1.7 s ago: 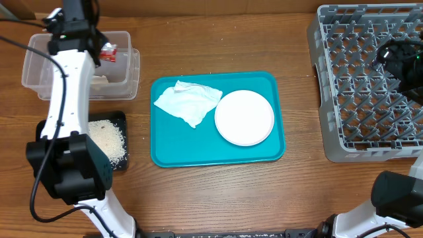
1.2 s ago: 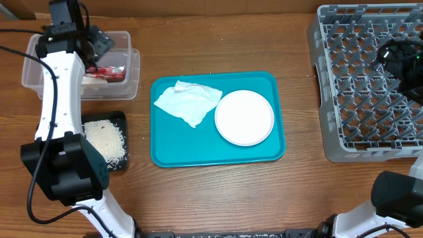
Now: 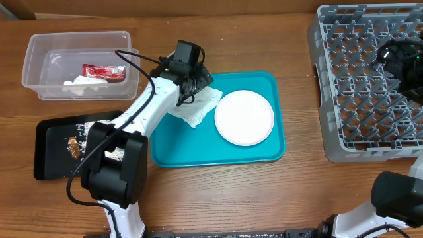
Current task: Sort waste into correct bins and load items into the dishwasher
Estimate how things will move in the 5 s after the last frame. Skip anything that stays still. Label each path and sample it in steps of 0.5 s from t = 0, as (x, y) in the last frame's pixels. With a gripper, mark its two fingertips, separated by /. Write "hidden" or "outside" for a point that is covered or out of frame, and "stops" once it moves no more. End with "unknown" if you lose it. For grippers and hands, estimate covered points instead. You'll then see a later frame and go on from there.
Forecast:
crumpled white napkin: (188, 102) (186, 90) (184, 77) (148, 50) (89, 49) (87, 67) stops
robot's left gripper: (183, 93)/(204, 77) (183, 101)/(200, 90) (189, 98)/(189, 98) (129, 34)/(130, 34) (67, 47)/(73, 37) (60, 64)/(76, 35) (19, 102)/(32, 69) (20, 108)/(33, 75) stops
robot's right gripper: (370, 68)/(404, 92) (370, 68)/(404, 92) (370, 68)/(404, 92) (370, 68)/(404, 92) (370, 68)/(404, 92) (370, 68)/(404, 92) (370, 68)/(404, 92) (369, 63)/(401, 88) (303, 77)/(332, 94) (257, 129)/(276, 135) (263, 136)/(277, 142)

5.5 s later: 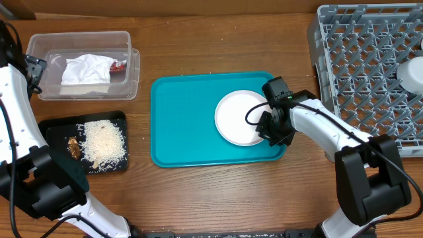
pale pink round plate: (244, 118) (243, 120) (253, 95) (348, 30) (352, 24) (347, 34) (349, 34) (348, 33) (344, 32) (342, 29) (340, 28)
robot's right gripper: (264, 137)/(270, 140) (266, 139)/(266, 140) (289, 101)/(289, 101) (390, 41)/(390, 41) (384, 42)/(384, 42) (364, 42)/(371, 44) (378, 11)/(387, 16) (421, 28)/(421, 28) (366, 30)/(366, 30) (380, 27)/(380, 27) (370, 72)/(370, 72)

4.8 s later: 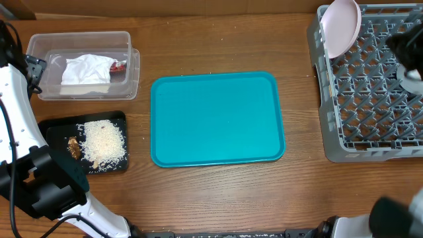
robot's right gripper: (386, 45)/(386, 45) (334, 103)/(334, 103) (295, 160)/(328, 170) (291, 159)/(324, 172) (291, 140)/(323, 147) (290, 145)/(320, 142) (279, 156)/(305, 146) (280, 151)/(308, 135) (289, 141)/(320, 129) (293, 139)/(325, 130) (294, 139)/(326, 130)

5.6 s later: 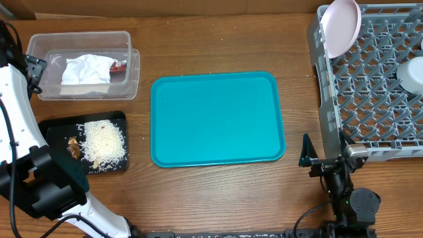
robot's left gripper: (20, 108)/(34, 75) (20, 108)/(34, 75) (20, 108)/(34, 75) (20, 108)/(34, 75) (21, 109)/(35, 77) (30, 141)/(52, 111) (52, 155)/(71, 123) (101, 133)/(129, 116) (118, 146)/(149, 138) (125, 146)/(156, 142) (121, 139)/(153, 138)

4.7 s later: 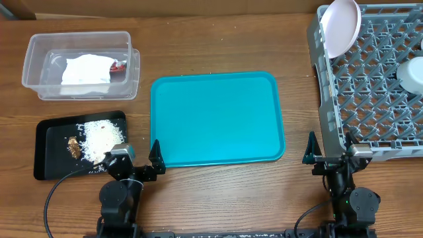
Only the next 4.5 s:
robot's left gripper: (125, 144)/(156, 141) (118, 136)/(152, 136) (120, 136)/(155, 137) (123, 140)/(157, 140) (125, 140)/(158, 141) (131, 139)/(164, 142) (121, 140)/(154, 140) stops

